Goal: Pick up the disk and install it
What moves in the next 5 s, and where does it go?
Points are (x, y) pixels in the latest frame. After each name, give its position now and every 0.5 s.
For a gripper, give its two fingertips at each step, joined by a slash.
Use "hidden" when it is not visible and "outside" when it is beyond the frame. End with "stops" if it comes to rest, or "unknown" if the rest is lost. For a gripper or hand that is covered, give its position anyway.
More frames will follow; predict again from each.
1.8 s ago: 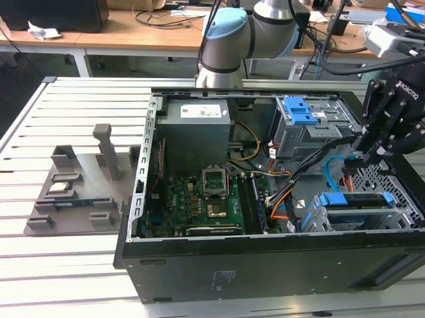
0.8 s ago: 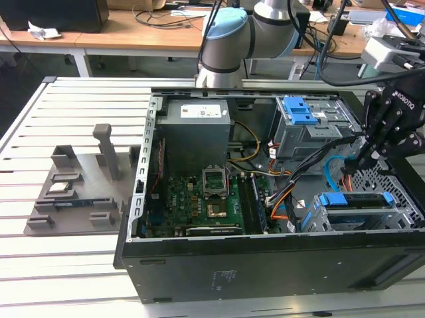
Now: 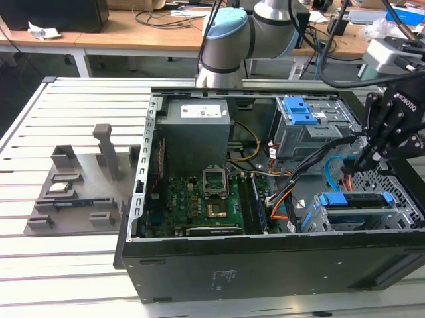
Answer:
multicolored SATA power cable: (348, 176) (352, 177) (355, 180) (357, 183) stops
black robot gripper: (352, 166)/(356, 171) (359, 174)/(363, 178) (363, 183)/(367, 187) (364, 192)/(369, 197) (364, 192)/(369, 197) (365, 192)/(370, 197) (365, 192)/(370, 197) (366, 192)/(371, 197) (366, 193)/(371, 198) (365, 192)/(371, 199) (364, 189)/(372, 200)

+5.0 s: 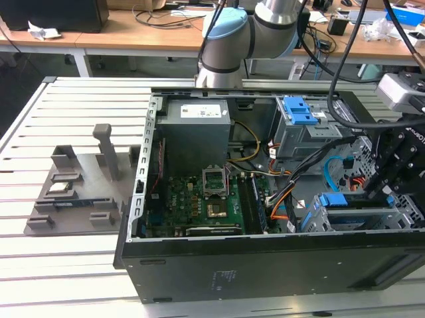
black robot gripper: (364, 189)/(372, 200) (372, 175)/(379, 186) (379, 164)/(384, 174) (382, 158)/(388, 169) (383, 155)/(389, 166) (382, 154)/(388, 165) (374, 152)/(382, 164) (367, 150)/(375, 163) (359, 148)/(368, 162) (352, 146)/(361, 161) (350, 154)/(358, 167)

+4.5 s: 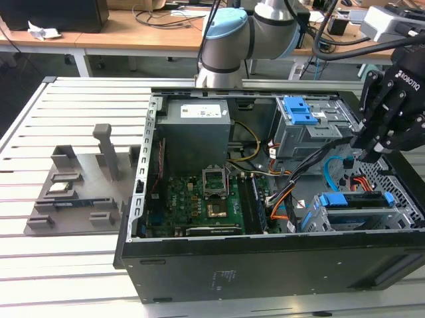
blue SATA data cable: (334, 170) (335, 171) (335, 172) (336, 173) (336, 174) (338, 175) (340, 176) (342, 177) stops
black robot gripper: (352, 146)/(361, 161) (350, 154)/(358, 167) (348, 162)/(355, 173) (346, 171)/(352, 179) (345, 178)/(350, 184) (348, 182)/(352, 188) (350, 185)/(355, 191) (353, 189)/(358, 195) (354, 191)/(359, 197) stops

